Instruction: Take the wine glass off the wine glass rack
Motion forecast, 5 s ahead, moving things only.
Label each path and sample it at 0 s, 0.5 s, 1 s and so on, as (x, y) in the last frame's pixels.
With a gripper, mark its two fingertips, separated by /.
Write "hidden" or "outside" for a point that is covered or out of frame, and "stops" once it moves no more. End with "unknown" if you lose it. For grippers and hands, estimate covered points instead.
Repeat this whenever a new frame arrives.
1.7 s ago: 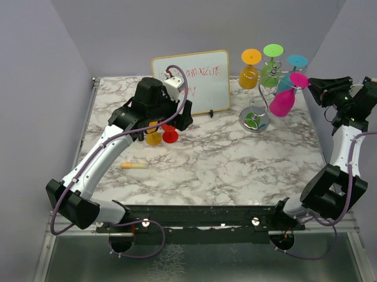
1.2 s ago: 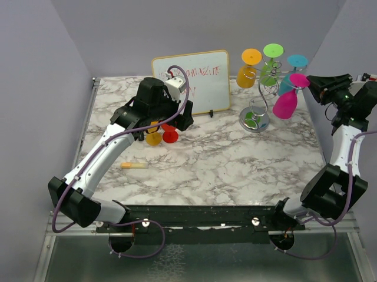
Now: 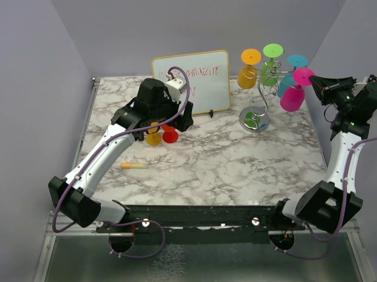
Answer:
pink wine glass: (295, 92) (291, 98) (290, 96) (289, 93) (294, 92) (301, 95) (296, 115) (277, 135) (253, 142) (236, 145) (224, 144)
robot's left gripper: (175, 112)/(193, 122) (175, 112)/(193, 122) (175, 112)/(193, 122) (175, 113)/(193, 123) (175, 112)/(193, 123) (171, 110)/(190, 120) (171, 109)/(190, 120) (170, 112)/(189, 122) (172, 115)/(190, 124) (201, 129)/(209, 139) (217, 142)/(218, 147)
robot's right gripper: (310, 77)/(310, 78) (307, 83)/(307, 83) (303, 80)/(303, 80) (303, 76)/(303, 76) (311, 76)/(311, 76) (321, 80)/(321, 80) (317, 98)/(317, 98) (284, 119)/(284, 119) (258, 131)/(258, 131) (240, 139)/(240, 139) (227, 140)/(227, 140)

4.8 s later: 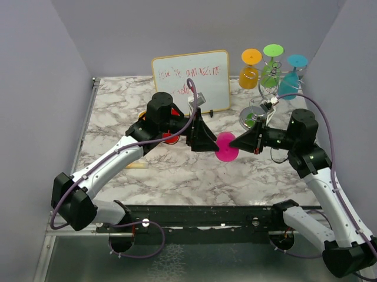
pink wine glass: (227, 147) (222, 140) (214, 137) (209, 132) (207, 125) (201, 129) (200, 137) (198, 141) (196, 140) (193, 139) (191, 139)
robot's left gripper: (216, 138)/(219, 147) (217, 146)/(217, 146) (212, 148)/(212, 148) (206, 148)/(206, 148) (203, 143)/(206, 152) (188, 126)/(199, 145) (178, 117)/(190, 130) (187, 117)/(194, 134) (186, 116)/(194, 132) (186, 123)/(192, 134) (188, 131)/(189, 133)
robot's right gripper: (230, 142)/(230, 142) (224, 140)/(224, 140) (219, 146)/(220, 140) (213, 149)/(213, 147) (213, 149)/(213, 149) (208, 153)/(208, 153) (208, 163)/(208, 162) (208, 165)/(208, 165) (207, 162)/(207, 162) stops

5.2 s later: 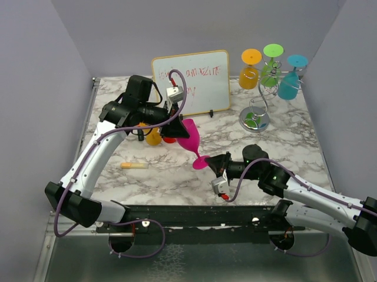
pink wine glass: (190, 140) (190, 136) (189, 132) (191, 129) (193, 124) (189, 123) stops
robot's left gripper: (189, 134)/(189, 134) (188, 132)/(188, 132) (186, 129)/(186, 129) (199, 129)/(199, 129) (202, 123)/(202, 123) (200, 122)/(200, 122) (200, 122)/(200, 122) (193, 121)/(196, 123) (186, 110)/(202, 121) (183, 101)/(201, 113) (170, 94)/(190, 104)
robot's right gripper: (204, 161)/(204, 160) (205, 161)/(204, 158) (210, 159)/(210, 154) (224, 134)/(238, 128) (237, 138)/(251, 141) (241, 142)/(252, 148) (245, 141)/(256, 147) (253, 137)/(269, 143) (249, 136)/(269, 139) (260, 138)/(274, 148) (271, 139)/(280, 152)

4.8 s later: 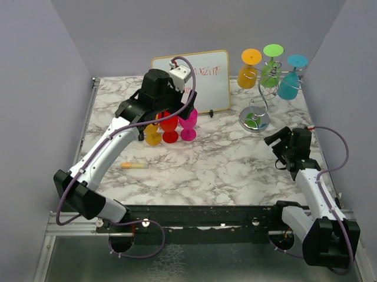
blue wine glass: (291, 80) (291, 80) (290, 81) (291, 80) (291, 80) (291, 81) (291, 82) (289, 92) (284, 100) stops
chrome wire glass rack: (263, 96) (263, 96) (263, 96) (263, 96) (263, 96) (263, 96) (263, 96) (259, 98) (256, 100) stops
orange wine glass: (249, 72) (249, 72) (249, 72) (249, 72) (249, 72) (249, 72) (249, 72) (251, 70) (256, 72) stops
green wine glass: (270, 69) (270, 69) (270, 69) (270, 69) (270, 69) (270, 69) (270, 69) (276, 75) (279, 81) stops
robot's left gripper: (174, 96)/(193, 108) (169, 95)/(189, 104) (165, 97)/(186, 106) (165, 97)/(186, 106) (163, 100)/(184, 108) (163, 101)/(184, 109) stops
robot's right gripper: (267, 139)/(277, 151) (282, 136)/(288, 149) (279, 127)/(283, 137) (276, 116)/(278, 124) (269, 110)/(271, 116) (268, 106)/(268, 109) (265, 110)/(265, 114) (259, 112)/(260, 116) (254, 118)/(254, 121) (262, 128)/(263, 134) (288, 134)/(290, 146)

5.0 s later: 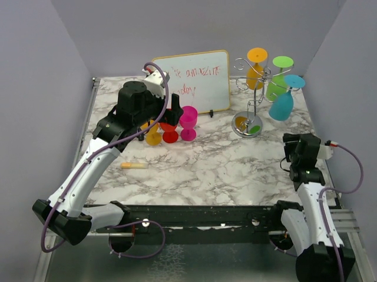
robot's right gripper: (288, 134)/(289, 146) (308, 110)/(316, 123) (304, 89)/(313, 101) (306, 84)/(308, 94) (302, 81)/(303, 87) (302, 81)/(303, 85) (302, 82)/(302, 84) (304, 81)/(304, 81) (306, 83)/(306, 83) (301, 88)/(301, 88) (299, 85)/(299, 85)

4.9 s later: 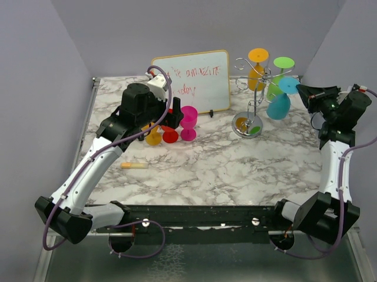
blue wine glass: (281, 100) (281, 96) (283, 92) (289, 93) (298, 97) (306, 105) (285, 118) (257, 129) (235, 140) (217, 136) (207, 131)
robot's left gripper: (163, 107)/(183, 115) (163, 107)/(184, 115) (163, 107)/(184, 115) (164, 107)/(184, 115) (164, 107)/(184, 115) (165, 108)/(185, 116) (167, 109)/(186, 118) (179, 110)/(196, 120) (203, 114)/(212, 125) (203, 119)/(213, 133) (198, 130)/(204, 139)
robot's right gripper: (298, 86)/(298, 86) (299, 82)/(299, 82) (306, 79)/(306, 79) (310, 81)/(310, 81) (316, 83)/(315, 83) (323, 93)/(323, 93) (300, 103)/(300, 103) (265, 114)/(265, 114) (241, 132)/(241, 132) (207, 137)/(207, 137) (207, 131)/(207, 131)

